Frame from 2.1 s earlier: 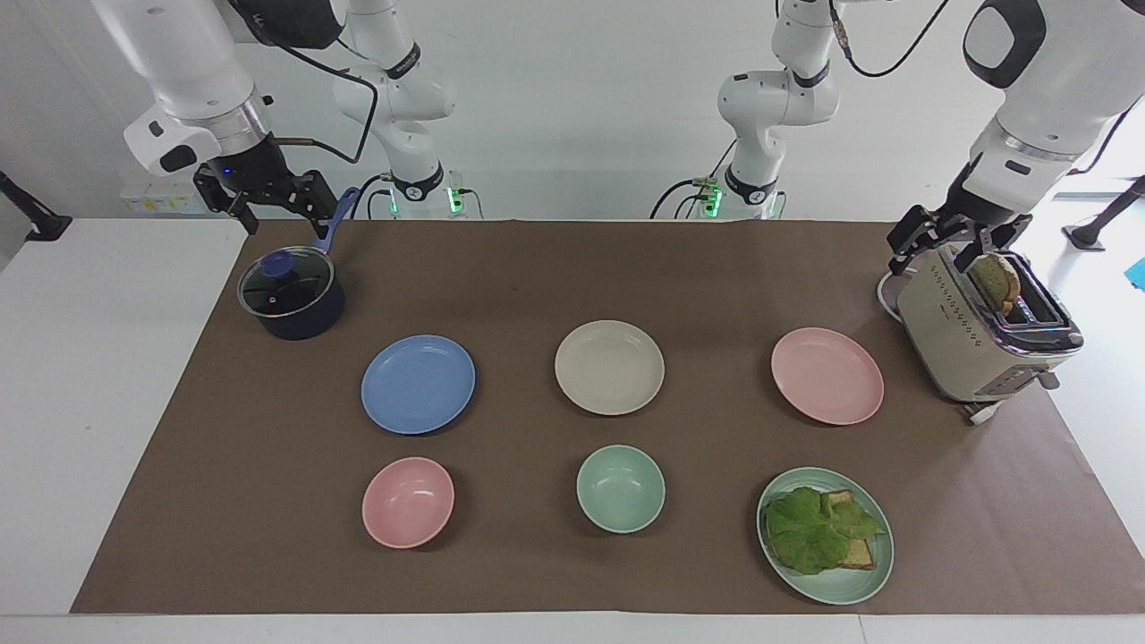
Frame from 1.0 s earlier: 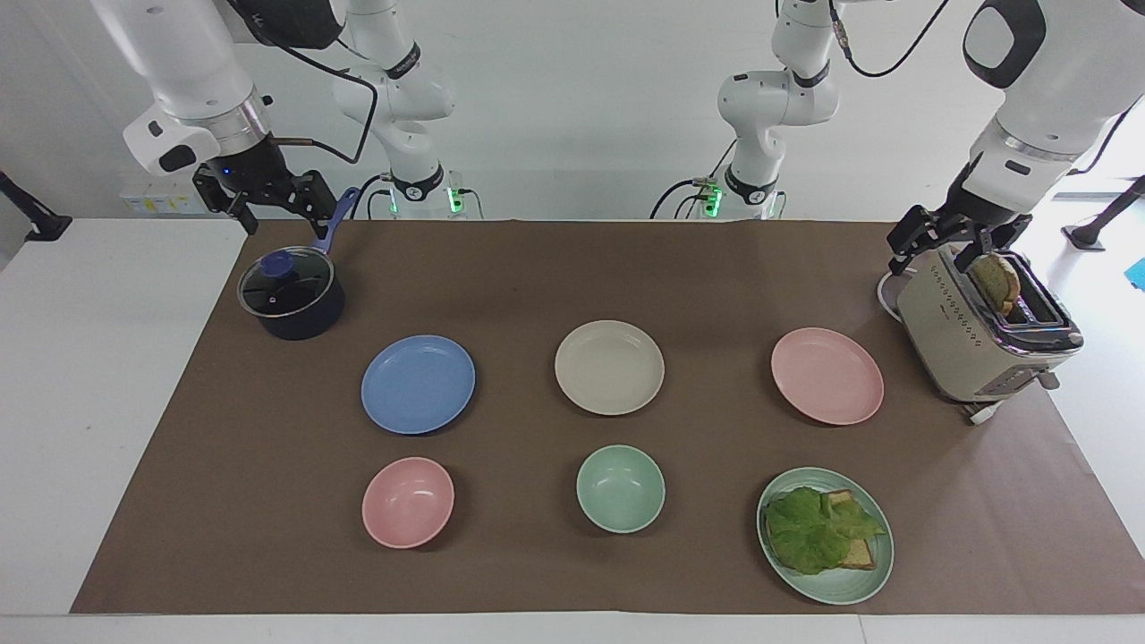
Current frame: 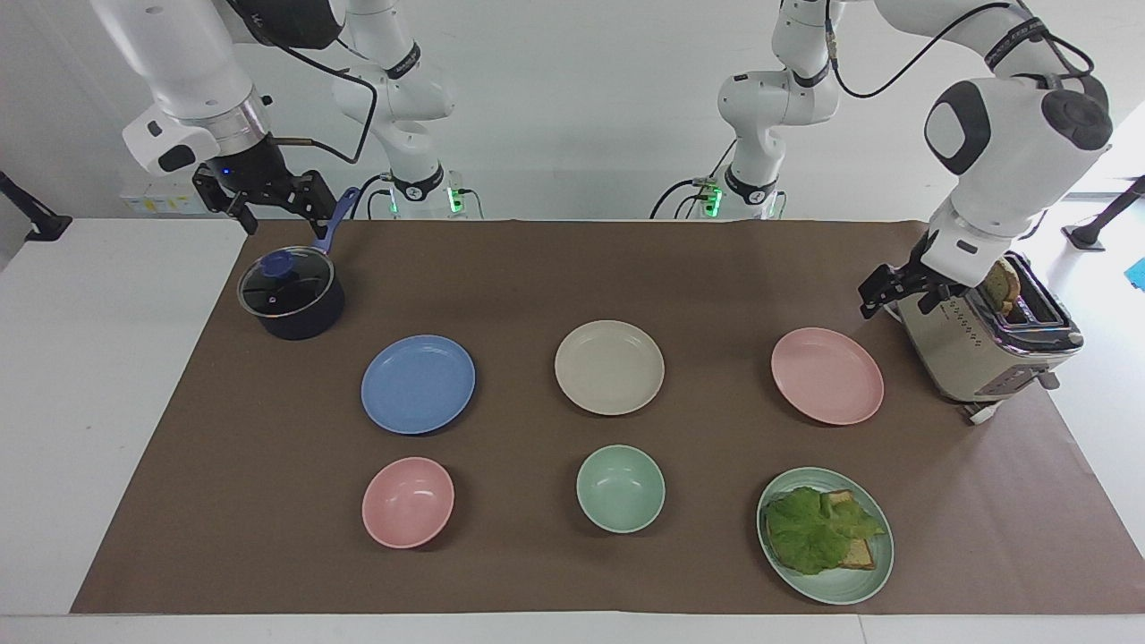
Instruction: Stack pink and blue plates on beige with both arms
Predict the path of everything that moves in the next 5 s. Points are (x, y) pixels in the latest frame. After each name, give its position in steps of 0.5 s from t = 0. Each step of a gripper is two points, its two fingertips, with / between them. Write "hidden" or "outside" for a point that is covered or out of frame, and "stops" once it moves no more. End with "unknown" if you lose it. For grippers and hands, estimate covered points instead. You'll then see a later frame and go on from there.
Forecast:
pink plate: (827, 376) (827, 376) (827, 376) (827, 376) (822, 374) (814, 366) (796, 354) (737, 342) (641, 334) (615, 344) (610, 358)
robot's left gripper: (869, 315)/(922, 309) (842, 357)/(889, 351) (852, 368)/(895, 358) (846, 364)/(883, 355) (860, 361)/(868, 359) (860, 352)/(862, 351) (857, 338)/(859, 337) (790, 330)/(792, 330) (688, 324)/(690, 324) (665, 341)/(667, 341) (660, 350)/(663, 349)

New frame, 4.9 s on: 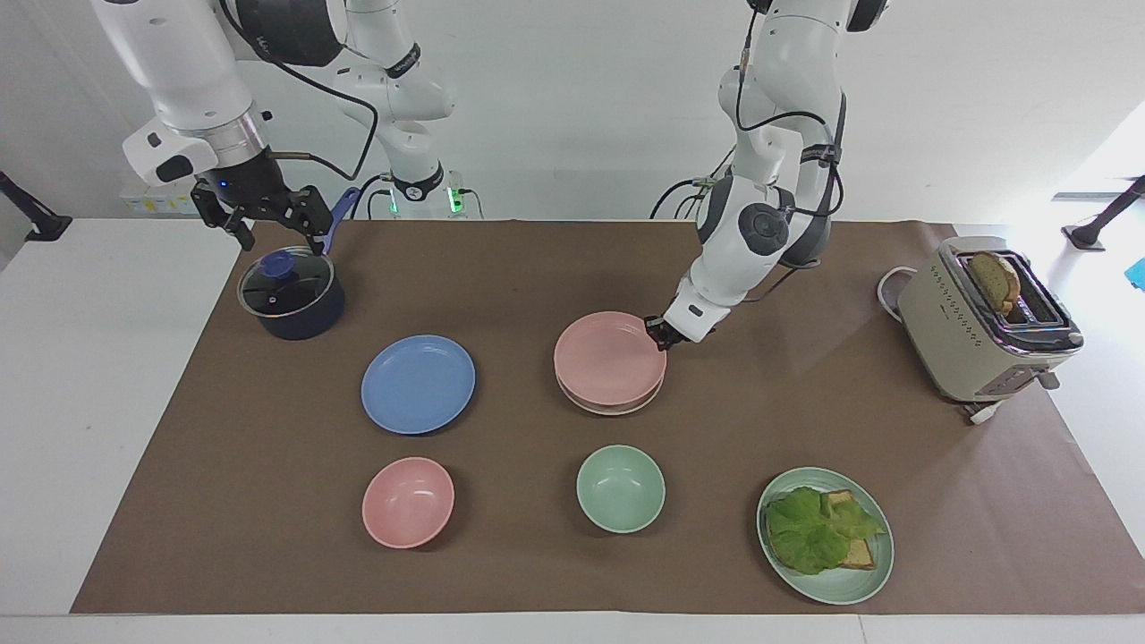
blue plate: (419, 383) (419, 383) (419, 383) (419, 383) (419, 383) (420, 383) (427, 384) (434, 380) (479, 364) (553, 349) (593, 351)
robot's left gripper: (661, 349)/(663, 349) (645, 350)/(680, 349) (726, 349)/(773, 344) (849, 292)/(908, 290) (880, 277)/(940, 275) stops
robot's right gripper: (251, 246)/(316, 251) (269, 278)/(331, 282) (305, 339)/(360, 341) (330, 369)/(382, 369) (335, 374)/(386, 374) (353, 382)/(397, 378) (376, 385)/(385, 384) (378, 382)/(380, 382) (399, 358)/(401, 357) (495, 348)/(497, 347) (538, 345)/(539, 345)

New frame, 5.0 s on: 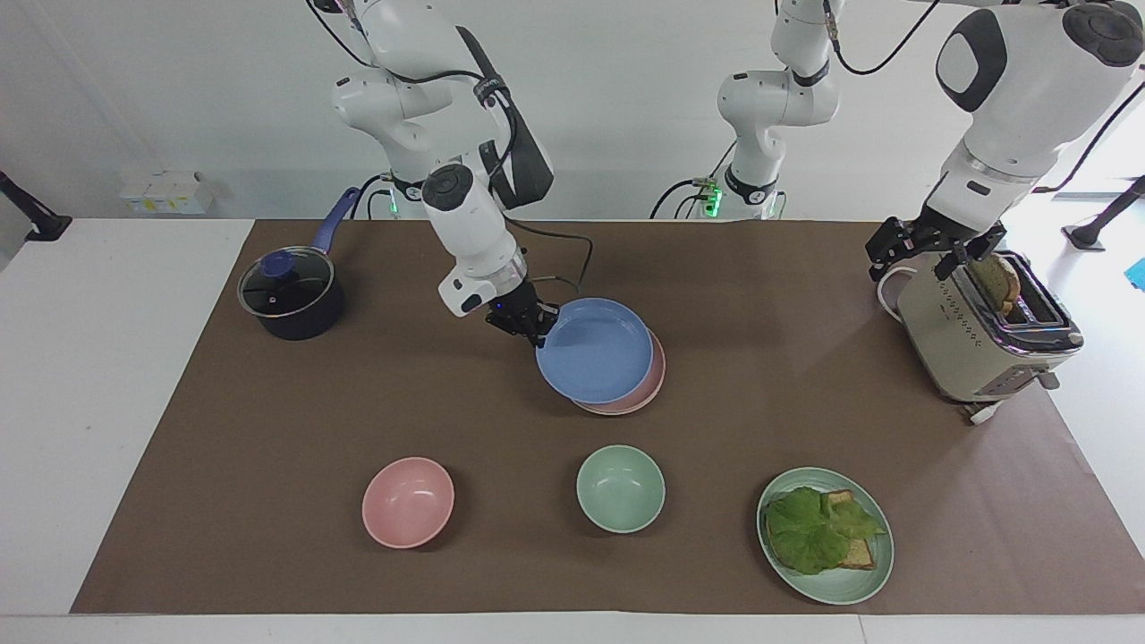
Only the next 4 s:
robot's right gripper: (538, 345)/(540, 345) (553, 344)/(554, 344) (553, 349)/(554, 349) (554, 355)/(555, 355) (554, 355)/(557, 355) (535, 354)/(569, 354) (399, 324)/(450, 332) (287, 245)/(345, 254) (258, 219)/(322, 230)

